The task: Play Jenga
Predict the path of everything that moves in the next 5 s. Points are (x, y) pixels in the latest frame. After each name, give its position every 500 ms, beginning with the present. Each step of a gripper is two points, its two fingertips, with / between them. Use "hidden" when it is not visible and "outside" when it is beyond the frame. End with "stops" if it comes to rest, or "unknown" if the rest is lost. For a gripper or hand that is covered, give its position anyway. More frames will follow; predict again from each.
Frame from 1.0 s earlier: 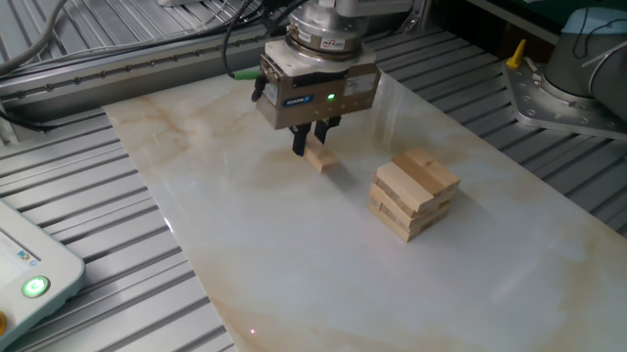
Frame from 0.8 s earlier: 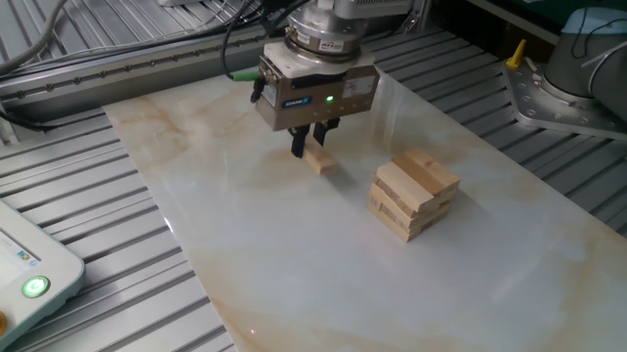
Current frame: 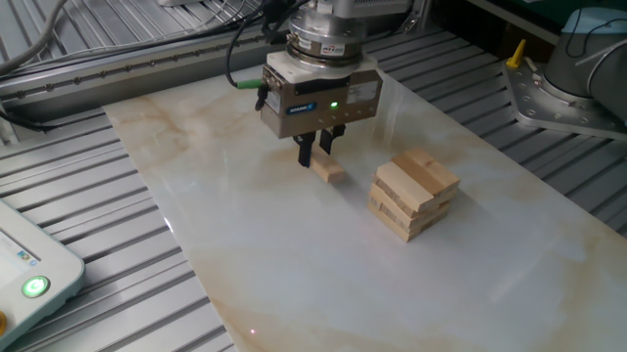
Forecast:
gripper: (316, 161)/(312, 162) (314, 153)/(309, 154) (310, 150)/(306, 152) (306, 159)/(301, 160) (317, 163)/(304, 166) (326, 158)/(300, 166) (332, 146)/(306, 154) (349, 122)/(322, 128) (360, 109)/(330, 114) (360, 99)/(343, 95) (368, 102)/(353, 94)

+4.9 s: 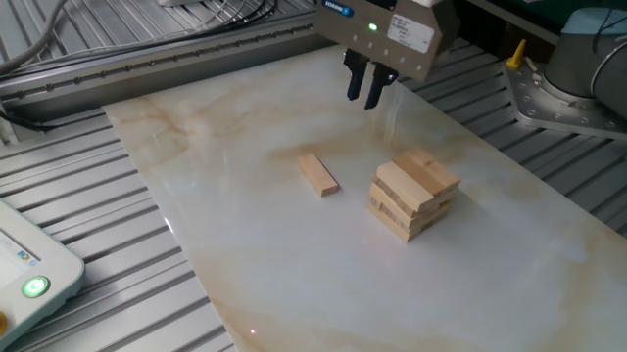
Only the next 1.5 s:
gripper: (369, 101)/(354, 94) (363, 104)/(351, 96) (360, 108)/(349, 98) (353, 104)/(350, 101)

